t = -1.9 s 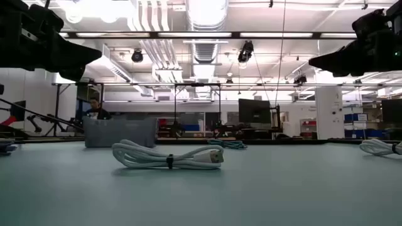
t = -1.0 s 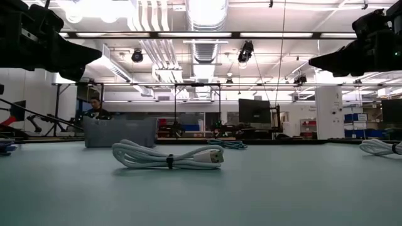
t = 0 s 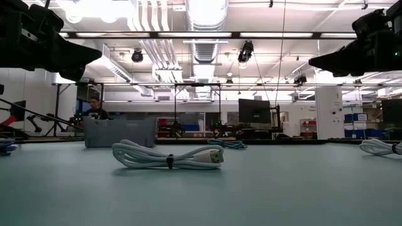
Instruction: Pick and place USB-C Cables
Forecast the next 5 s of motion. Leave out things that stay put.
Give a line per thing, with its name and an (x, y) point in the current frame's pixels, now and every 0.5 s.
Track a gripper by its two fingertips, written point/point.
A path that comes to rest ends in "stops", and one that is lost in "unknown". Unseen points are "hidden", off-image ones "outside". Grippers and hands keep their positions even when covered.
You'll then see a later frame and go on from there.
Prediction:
robot's left gripper: (97, 58)/(97, 58) (98, 56)/(98, 56) (94, 16)/(94, 16) (94, 11)/(94, 11) outside stops
robot's right gripper: (310, 73)/(309, 73) (310, 73)/(309, 74) (308, 62)/(307, 64) (306, 34)/(305, 36) (295, 35)/(295, 37) (277, 27)/(276, 30) (250, 39)/(250, 41) (231, 62)/(232, 64) (226, 78)/(227, 79) (223, 108)/(225, 109) (227, 126)/(229, 126)

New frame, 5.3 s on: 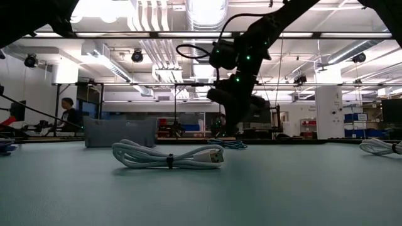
teal coiled cable: (227, 144) (227, 144) (227, 144) (227, 144) (227, 144) (227, 144) (227, 144) (214, 136) (192, 107) (176, 77) (170, 64)
robot's right gripper: (228, 127)/(230, 127) (226, 131)/(234, 131) (221, 134)/(229, 134) (216, 136)/(224, 136) (217, 141)/(225, 139) (221, 145)/(226, 145) (223, 145)/(224, 145) (215, 140)/(216, 140) (185, 104)/(186, 105) (172, 73)/(173, 74) (164, 59)/(165, 59)

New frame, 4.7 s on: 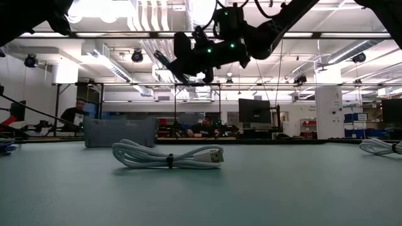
teal coiled cable: (171, 68) (169, 62) (166, 55) (164, 49) (162, 41) (159, 39) (147, 57) (136, 76) (131, 87) (127, 97) (127, 106)
robot's right gripper: (169, 66)/(169, 67) (163, 56)/(163, 56) (162, 50)/(162, 50) (161, 47)/(162, 47) (159, 40)/(160, 40) (153, 33)/(153, 34) (137, 43)/(137, 43) (135, 72)/(135, 72) (128, 95)/(128, 95) (126, 98)/(126, 98) (128, 107)/(129, 107)

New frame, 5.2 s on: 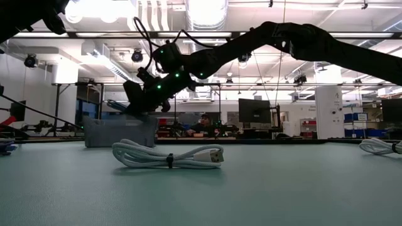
robot's left gripper: outside outside outside outside outside outside outside outside (121, 33)/(121, 33) (131, 69)/(131, 69) (81, 111)/(81, 111)
robot's right gripper: (130, 111)/(130, 111) (130, 110)/(130, 110) (130, 111)/(130, 111) (129, 111)/(131, 111) (130, 105)/(132, 106) (119, 75)/(120, 75) (138, 49)/(138, 49) (203, 40)/(203, 40) (239, 23)/(239, 23) (246, 21)/(246, 21) (247, 25)/(247, 25)

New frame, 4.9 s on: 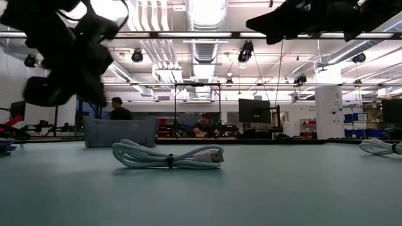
purple coiled cable: (6, 148) (6, 148) (6, 148) (6, 148) (6, 148) (6, 148) (6, 148) (8, 148) (11, 140) (40, 84) (87, 26)
robot's left gripper: (104, 100)/(104, 100) outside outside outside outside outside outside outside outside (36, 81)/(36, 81) (115, 33)/(115, 32)
robot's right gripper: (247, 24)/(247, 24) (248, 28)/(248, 28) (248, 31)/(248, 31) (248, 33)/(248, 33) (248, 34)/(248, 34) stops

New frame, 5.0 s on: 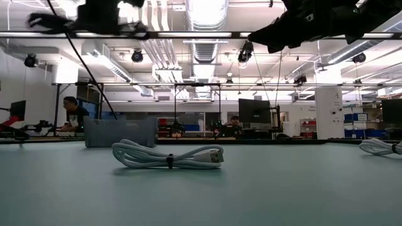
purple coiled cable: (87, 26) hidden (125, 63) (130, 83) (128, 98) (127, 109) (126, 114) (126, 117) (126, 125) (127, 128) hidden
robot's left gripper: (115, 33)/(115, 32) (136, 17)/(136, 16) (135, 66)/(135, 66) (138, 86)/(138, 86) (136, 101)/(135, 101) (135, 109)/(135, 110) (135, 115)/(135, 115) (135, 115)/(135, 115) (135, 127)/(135, 127) stops
robot's right gripper: (249, 37)/(249, 37) (250, 35)/(250, 35) (251, 38)/(251, 38) (255, 48)/(255, 48) stops

